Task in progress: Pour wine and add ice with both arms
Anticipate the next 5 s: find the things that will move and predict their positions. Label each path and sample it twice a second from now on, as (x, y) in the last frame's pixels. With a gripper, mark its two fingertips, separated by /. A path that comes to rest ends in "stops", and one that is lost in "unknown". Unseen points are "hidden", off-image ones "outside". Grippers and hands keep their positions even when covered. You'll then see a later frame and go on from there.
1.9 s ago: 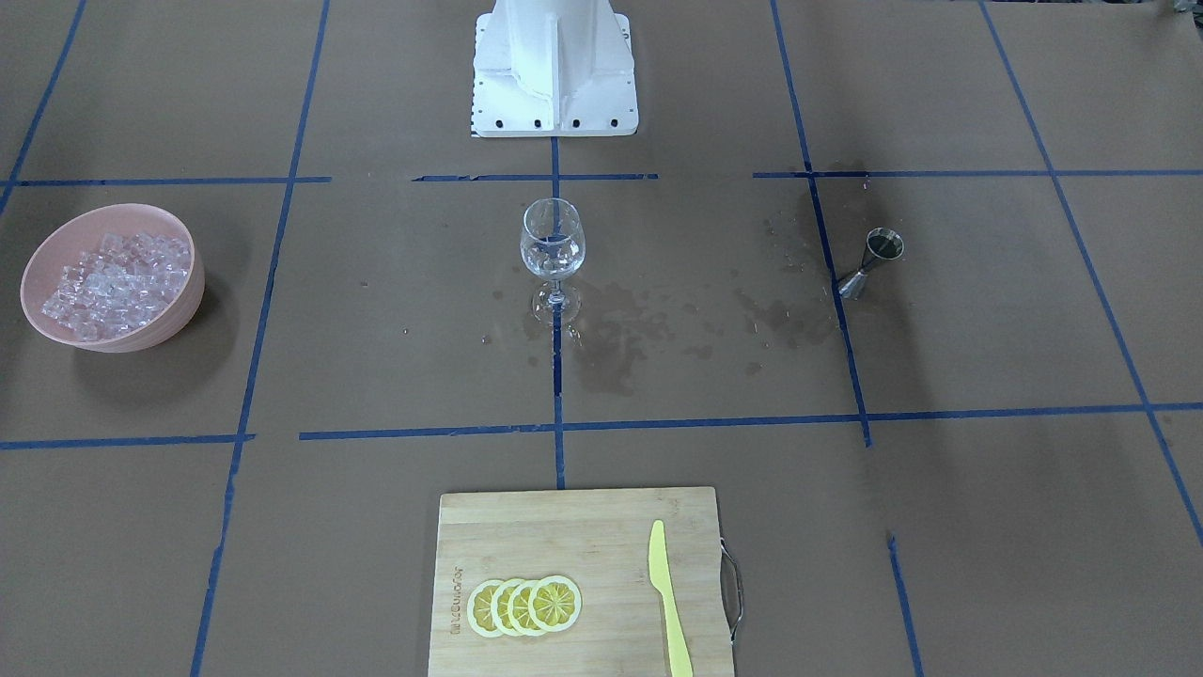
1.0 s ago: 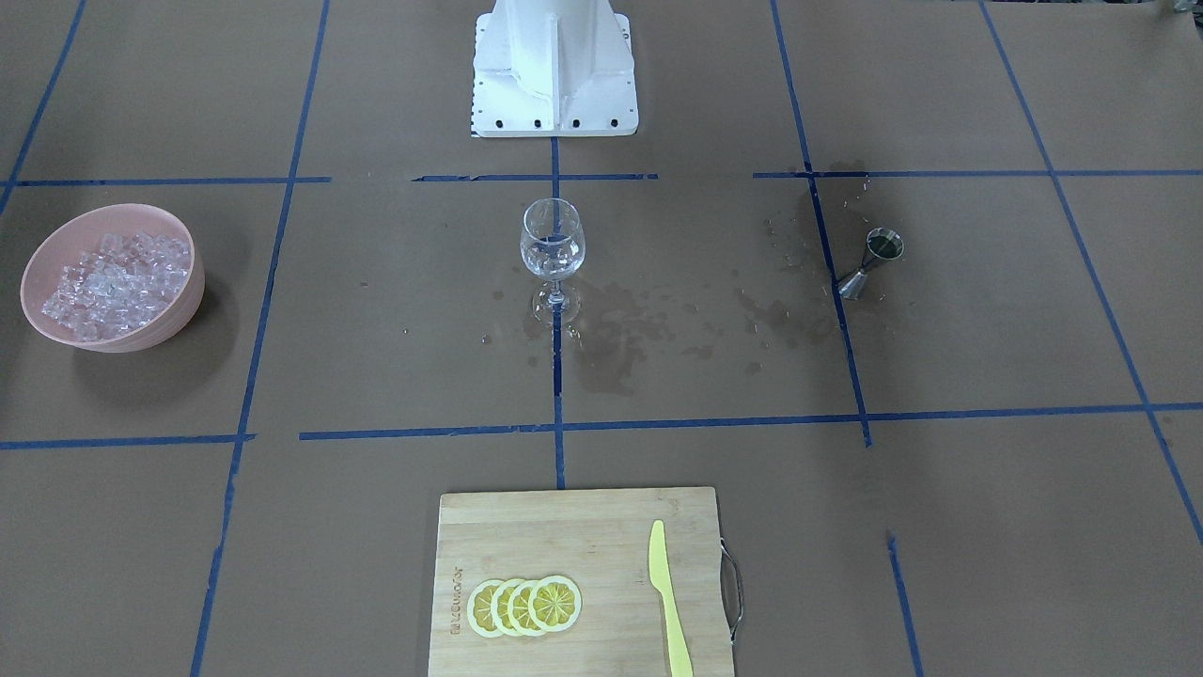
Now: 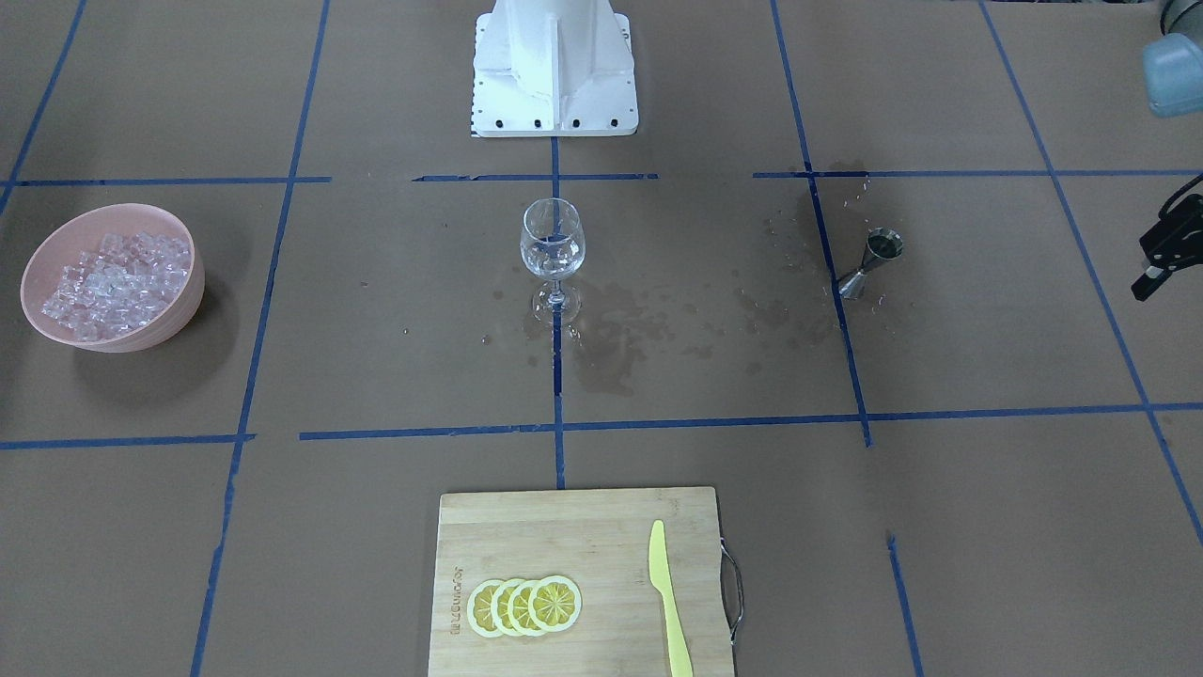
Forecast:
robot's left gripper: outside/(1143, 296) (1151, 255)/(1066, 243) (1086, 182)/(1014, 169) (1008, 173)/(941, 164) (937, 171)/(876, 168) (923, 172)/(863, 173) (917, 178)/(858, 184) (905, 212)/(847, 219) (891, 236)/(835, 244) (890, 244)/(835, 251) (891, 253)/(839, 261)

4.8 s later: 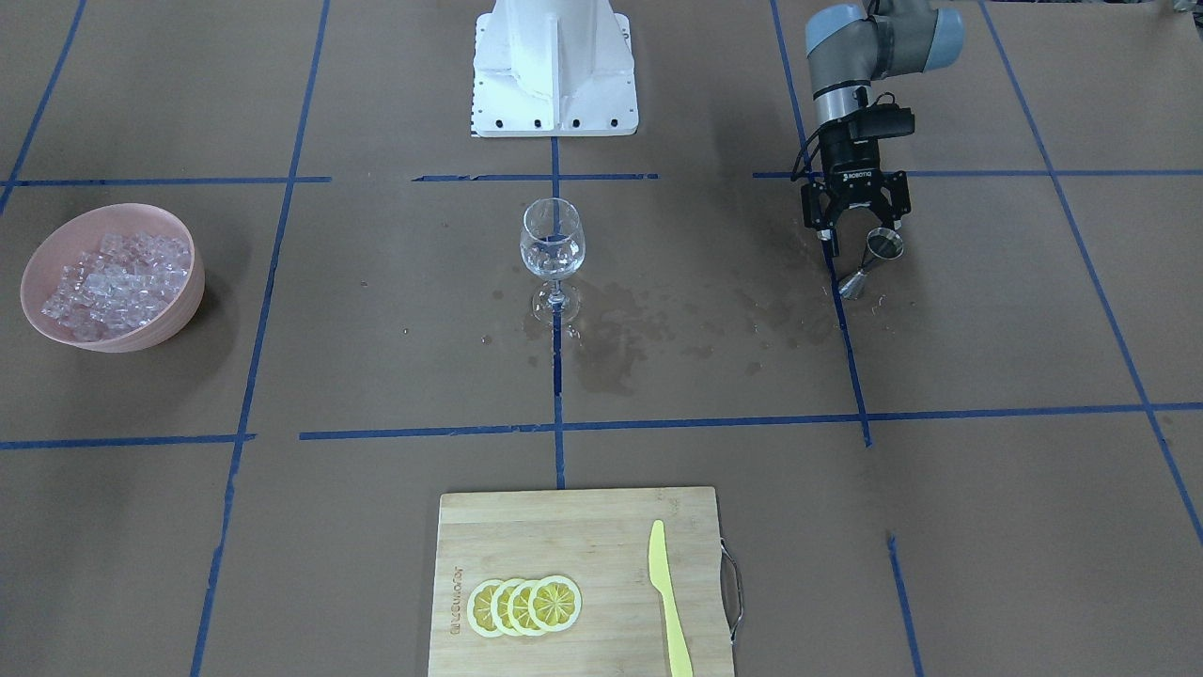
steel jigger: (870, 263) (870, 263) (870, 263) (870, 263) (870, 263) (872, 264) (873, 265) (875, 262) (867, 253) (833, 241) (776, 229)
robot's left gripper: (889, 250)/(836, 257) (893, 260)/(843, 268) (886, 272)/(839, 280) (890, 281)/(853, 287) (885, 284)/(857, 289) (882, 287)/(860, 291) (877, 290)/(864, 293) (884, 289)/(870, 292) (880, 285)/(865, 287) (839, 280)/(822, 279) (777, 269)/(759, 267)

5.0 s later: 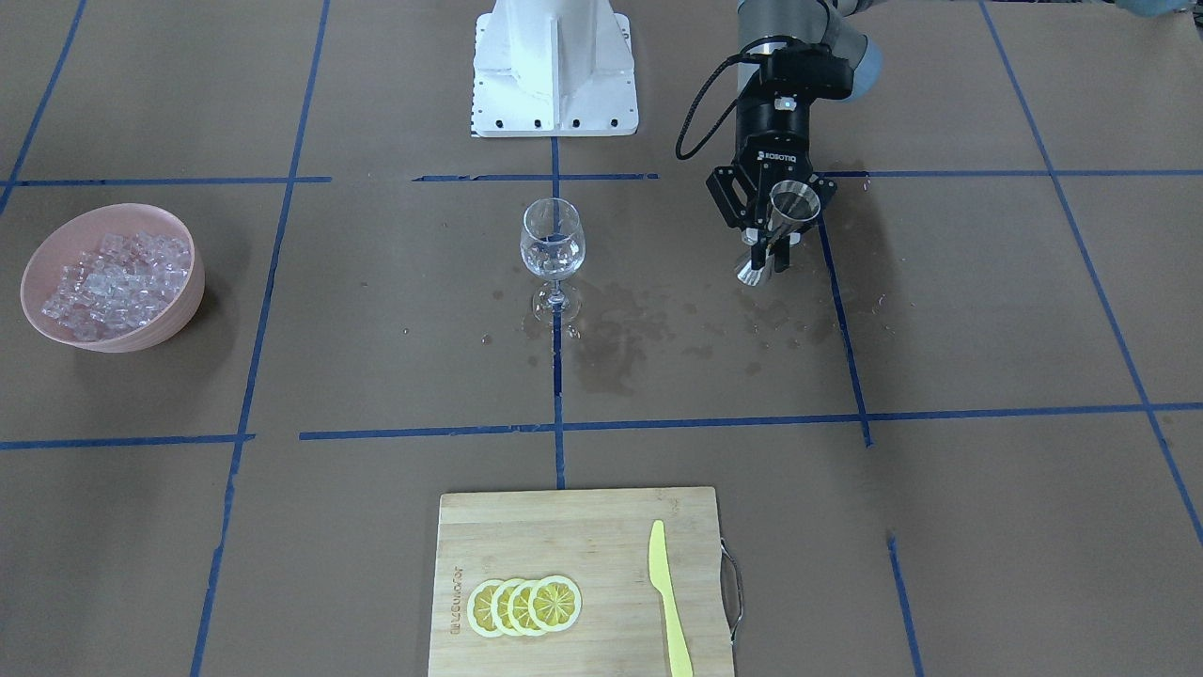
steel jigger: (778, 229) (741, 221) (706, 214) (677, 208) (648, 202) (625, 199) (618, 204) (611, 209) (616, 209) (620, 209) (626, 209)
robot's left gripper: (782, 270)/(763, 268) (731, 261)/(712, 258) (719, 256)/(699, 254) (675, 245)/(656, 243) (649, 237)/(631, 236) (631, 234)/(615, 233) (619, 233)/(605, 233) (621, 238)/(609, 239) (630, 244)/(619, 246) (632, 240)/(623, 244) (637, 237)/(630, 241)

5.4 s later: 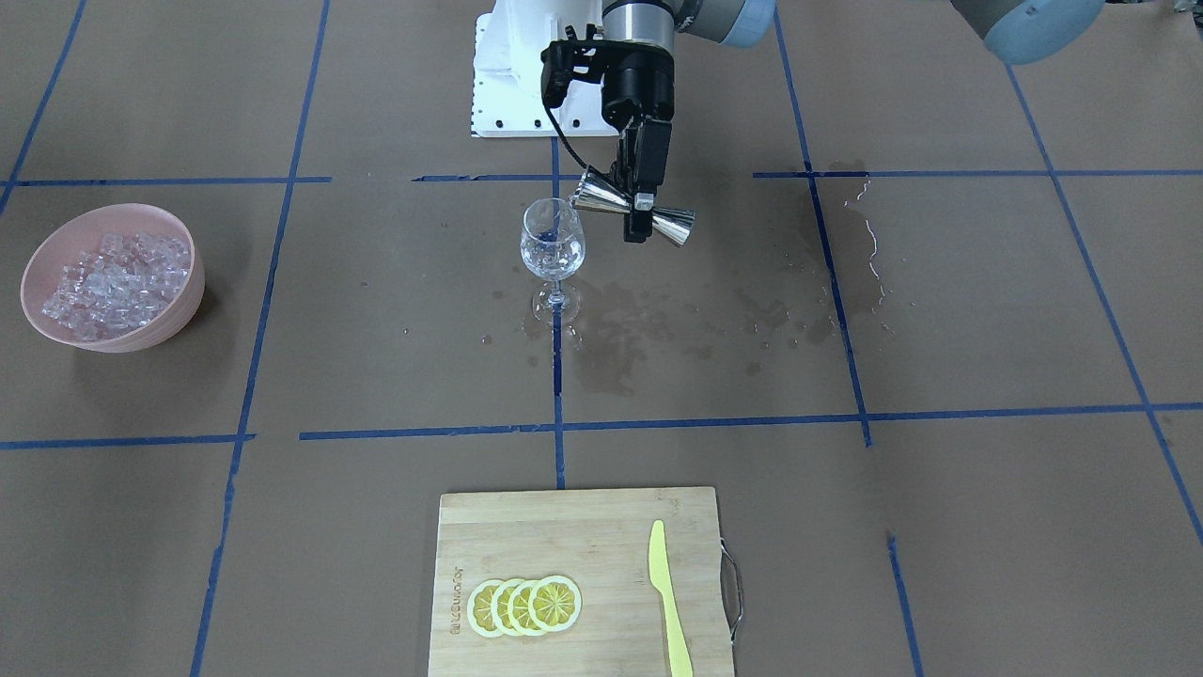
steel jigger: (632, 209) (632, 207) (628, 205) (626, 201) (634, 196) (653, 189) (672, 181) (722, 175) (775, 170) (827, 164) (843, 171)
robot's left gripper: (642, 236)/(637, 241) (642, 234)/(638, 239) (638, 235)/(635, 240) (630, 230)/(627, 235) (636, 224)/(629, 230) (649, 219)/(637, 224) (682, 219)/(667, 221) (743, 205)/(725, 206) (807, 194)/(787, 194) (840, 202)/(820, 202) (852, 208)/(832, 208)
robot's right gripper: outside outside outside outside outside outside outside (14, 250)/outside (75, 255)/outside (103, 261)/(24, 270) (120, 270)/(45, 281)

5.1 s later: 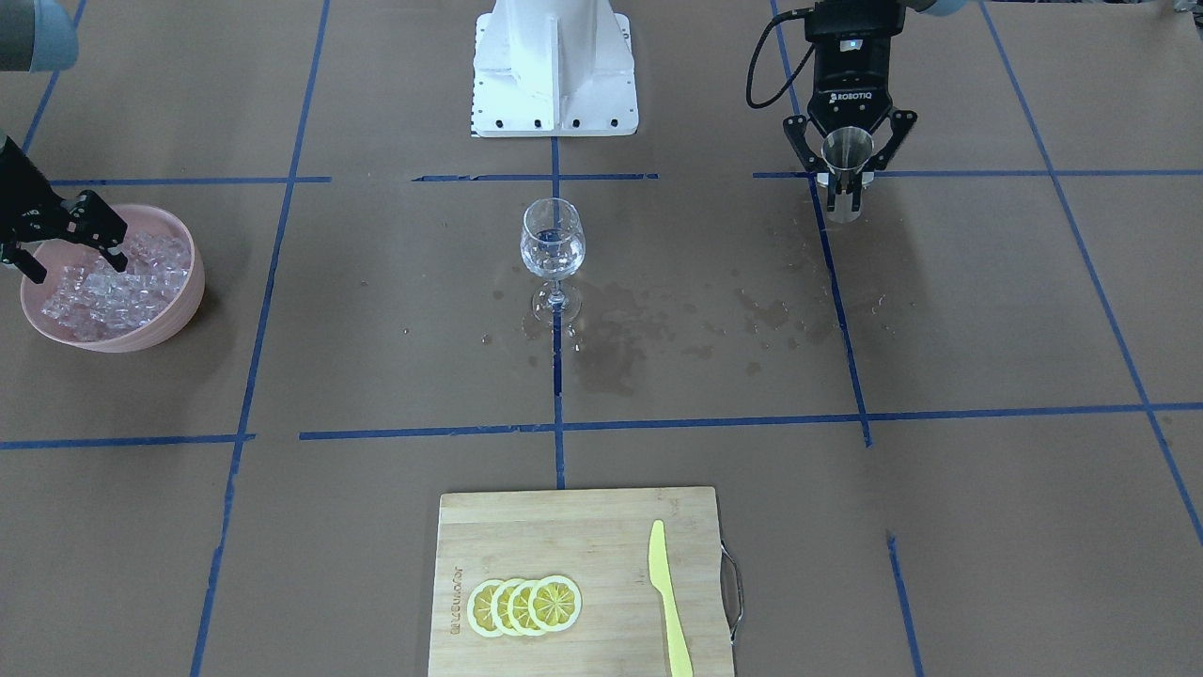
steel jigger: (846, 173) (847, 176) (848, 180) (848, 183) (848, 184) (847, 185) (845, 187) (848, 199) (857, 224) (867, 238) (877, 240)
clear ice cube: (96, 284) (96, 284) (96, 284) (96, 284) (96, 284) (96, 284) (96, 280) (92, 263) (78, 251) (75, 243) (88, 241)
robot's left gripper: (854, 210)/(834, 210) (856, 216)/(837, 217) (856, 217)/(837, 217) (856, 218)/(837, 218) (856, 222)/(837, 223) (856, 223)/(837, 223) (854, 223)/(836, 223) (852, 234)/(833, 234) (854, 258)/(837, 258) (878, 273)/(863, 273) (891, 275)/(876, 274)
robot's right gripper: (124, 270)/(49, 281) (136, 276)/(66, 286) (136, 282)/(75, 291) (135, 281)/(81, 289) (127, 283)/(91, 289) (125, 283)/(91, 288) (117, 284)/(98, 287) (112, 258)/(93, 262) (90, 250)/(71, 254) (97, 244)/(77, 247) (118, 242)/(99, 246)

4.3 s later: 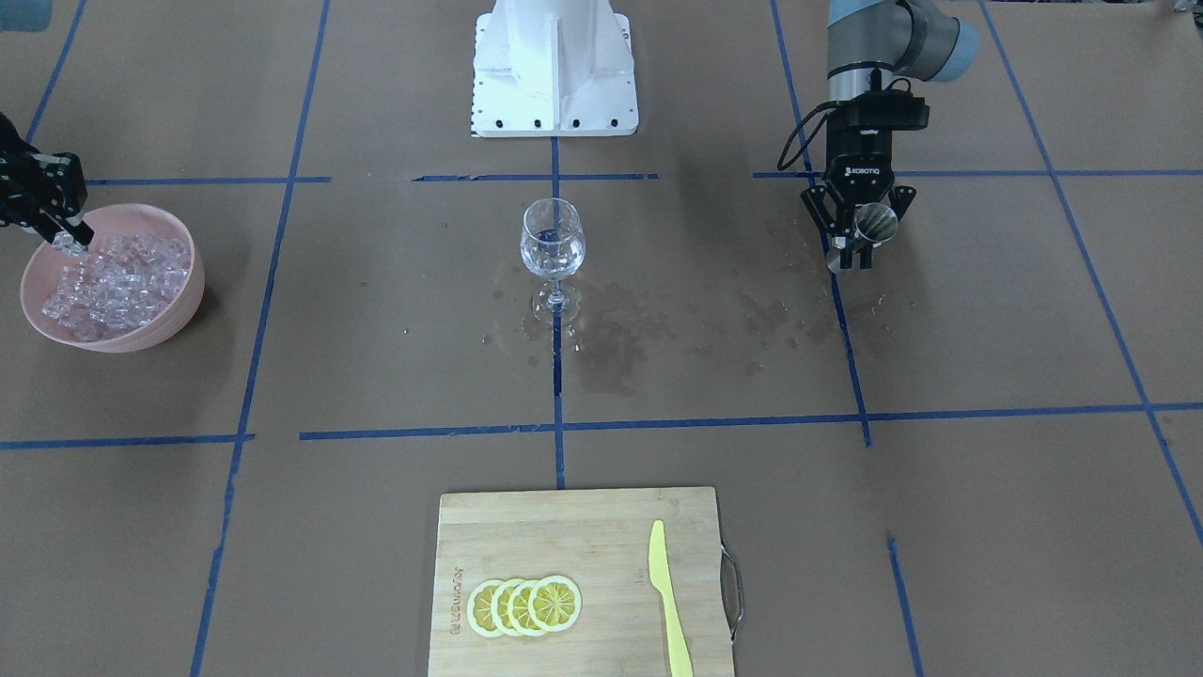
clear ice cube: (70, 244) (82, 242) (95, 240) (103, 238) (105, 238) (107, 237) (107, 237) (107, 237) (116, 234) (147, 222) (178, 210)
robot's left gripper: (863, 269)/(847, 269) (889, 276)/(874, 276) (891, 274)/(876, 274) (886, 275)/(871, 275) (877, 275)/(862, 275) (874, 276)/(851, 275) (874, 276)/(846, 275) (877, 265)/(817, 260) (878, 253)/(818, 247) (878, 227)/(819, 219) (873, 202)/(813, 195)
robot's right gripper: (91, 244)/(71, 248) (110, 243)/(91, 247) (122, 240)/(103, 244) (125, 238)/(106, 242) (127, 236)/(108, 240) (128, 236)/(109, 240) (128, 236)/(109, 240) (128, 236)/(109, 241) (128, 236)/(110, 240) (132, 233)/(113, 238) (169, 220)/(152, 225)

